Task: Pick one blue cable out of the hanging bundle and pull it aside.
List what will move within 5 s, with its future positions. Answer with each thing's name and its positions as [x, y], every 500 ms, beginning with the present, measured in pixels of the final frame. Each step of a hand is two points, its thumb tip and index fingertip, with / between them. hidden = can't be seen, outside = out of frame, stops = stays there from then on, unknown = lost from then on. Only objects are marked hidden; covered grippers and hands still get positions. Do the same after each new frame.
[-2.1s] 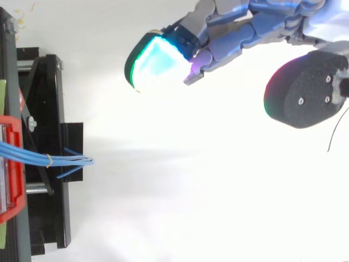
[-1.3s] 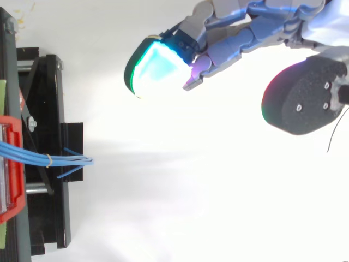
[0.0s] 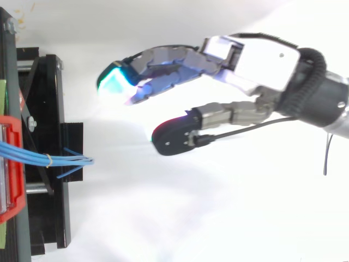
blue cable: [47, 158] [47, 158] [47, 158] [48, 161] [50, 164] [58, 170] [60, 172] [62, 170] [63, 165] [62, 160] [61, 157]
bundle of blue cables: [47, 160] [47, 160] [47, 161] [47, 163] [49, 166] [55, 174] [56, 176] [58, 177] [58, 176] [55, 173] [52, 167]
robot hand with glowing fingertips: [152, 136]/[109, 98] [92, 153]/[62, 123] [82, 173]/[56, 149] [81, 178]/[58, 159] [86, 189]/[61, 169] [96, 207]/[77, 189] [95, 207]/[83, 195] [96, 210]/[89, 195] [101, 213]/[90, 195] [100, 203]/[85, 191] [95, 187]/[88, 184]

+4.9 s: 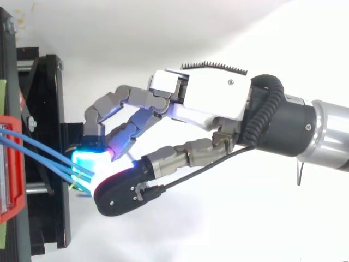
blue cable: [61, 157] [61, 155] [62, 157] [63, 154] [63, 152] [63, 152] [64, 152] [70, 153] [72, 151] [71, 147] [71, 145]
bundle of blue cables: [52, 166] [51, 167] [51, 166] [52, 167] [52, 167] [53, 165] [53, 164] [56, 165] [57, 166] [53, 164] [47, 159]
robot hand with glowing fingertips: [95, 187]/[88, 185] [95, 188]/[89, 184] [100, 193]/[89, 183] [102, 191]/[84, 181] [95, 179]/[84, 179] [97, 177]/[81, 177] [98, 175]/[79, 174] [116, 185]/[92, 173] [115, 175]/[99, 170] [111, 167]/[100, 167] [113, 168]/[101, 166]

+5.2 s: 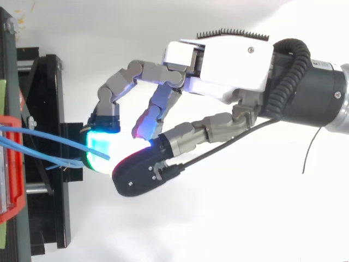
blue cable: [71, 144] [71, 147] [70, 152] [69, 158] [68, 163] [68, 166] [68, 167] [70, 169] stops
robot hand with glowing fingertips: [113, 168]/[102, 165] [115, 176]/[102, 168] [117, 183]/[102, 173] [116, 190]/[101, 181] [117, 197]/[102, 190] [119, 202]/[105, 196] [121, 204]/[107, 198] [125, 209]/[111, 202] [129, 211]/[116, 203] stops

